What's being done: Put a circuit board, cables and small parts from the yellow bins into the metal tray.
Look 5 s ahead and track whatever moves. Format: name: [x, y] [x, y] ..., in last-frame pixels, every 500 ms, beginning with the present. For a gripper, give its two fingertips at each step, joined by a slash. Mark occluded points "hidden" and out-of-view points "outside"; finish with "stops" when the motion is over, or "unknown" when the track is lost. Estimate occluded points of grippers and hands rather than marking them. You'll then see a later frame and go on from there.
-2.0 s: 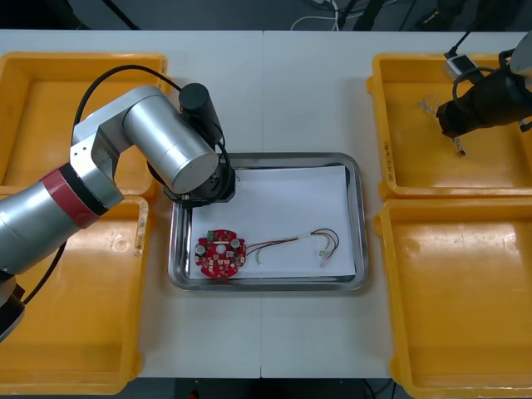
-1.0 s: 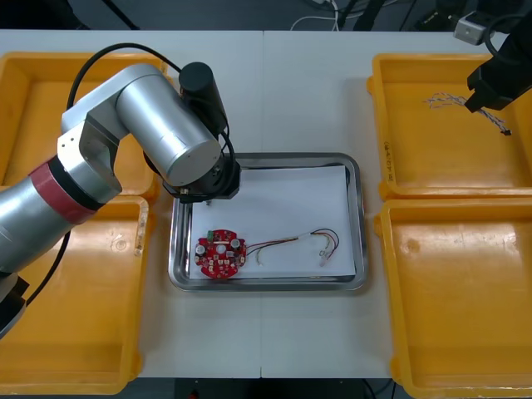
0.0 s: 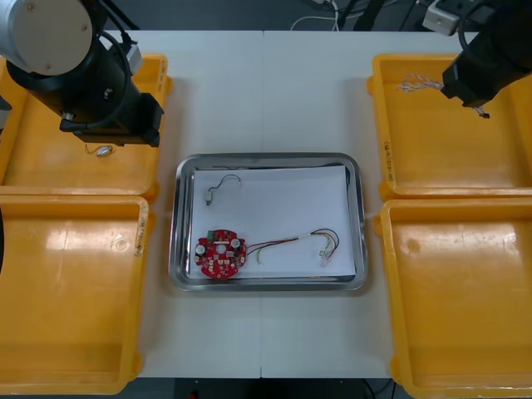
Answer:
bundle of thin twisted wire: [445, 92] [389, 127] [338, 160] [309, 183] [303, 193] [303, 190] [303, 185] stops
robot's left gripper: [155, 142]/[125, 141] [114, 137]/[85, 136] [103, 140]/[75, 139] [105, 131]/[79, 131] [104, 131]/[79, 132] [111, 142]/[87, 142] [117, 145]/[93, 145] [120, 143]/[97, 143] [119, 153]/[96, 153] [118, 153]/[98, 153] [110, 152]/[105, 152]
robot's right gripper: [443, 94]/[443, 94] [384, 119]/[384, 118] [340, 156]/[340, 155] [307, 179]/[307, 179] [301, 187]/[301, 187] [303, 188]/[303, 188] [303, 200]/[304, 176] [316, 208]/[315, 181] [331, 191]/[336, 163] [362, 161]/[379, 136] [432, 145]/[460, 131]

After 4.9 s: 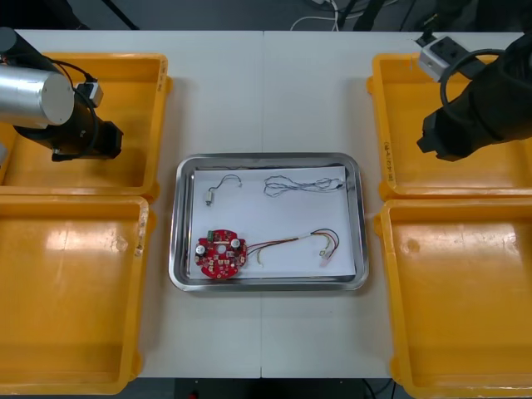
small silver motor with short wires: hidden hidden [87, 149] [73, 138] hidden hidden hidden hidden hidden hidden [229, 190]
robot's left gripper: [110, 152]/[105, 152] [110, 153]/[105, 153] [91, 154]/[86, 153] [77, 144]/[71, 142] [117, 134]/[111, 133] [156, 148]/[150, 148] [197, 170]/[191, 170] [225, 178]/[219, 178] [229, 184]/[223, 184] [239, 184]/[214, 184] [240, 186]/[213, 186]
robot's right gripper: [418, 147]/[443, 130] [483, 154]/[515, 146] [504, 181]/outside [504, 211]/outside [506, 221]/outside [505, 222]/outside [499, 224]/[530, 227] [497, 228]/[529, 230] [493, 229]/[524, 232] [489, 223]/[520, 225] [489, 223]/[520, 226]

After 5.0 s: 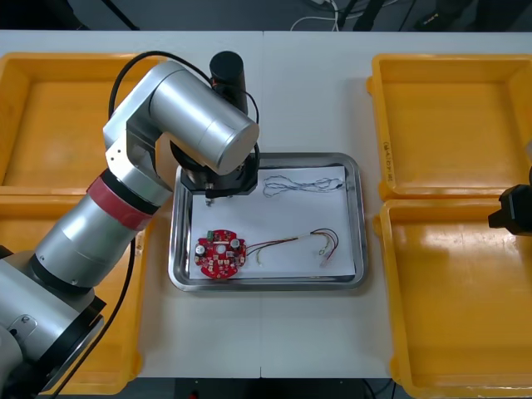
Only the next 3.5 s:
robot's left gripper: [240, 186]/[213, 186] [220, 169]/[192, 171] [163, 146]/[134, 152] [89, 149]/[58, 154] [32, 177]/outside [7, 205]/outside [13, 221]/outside [14, 223]/outside

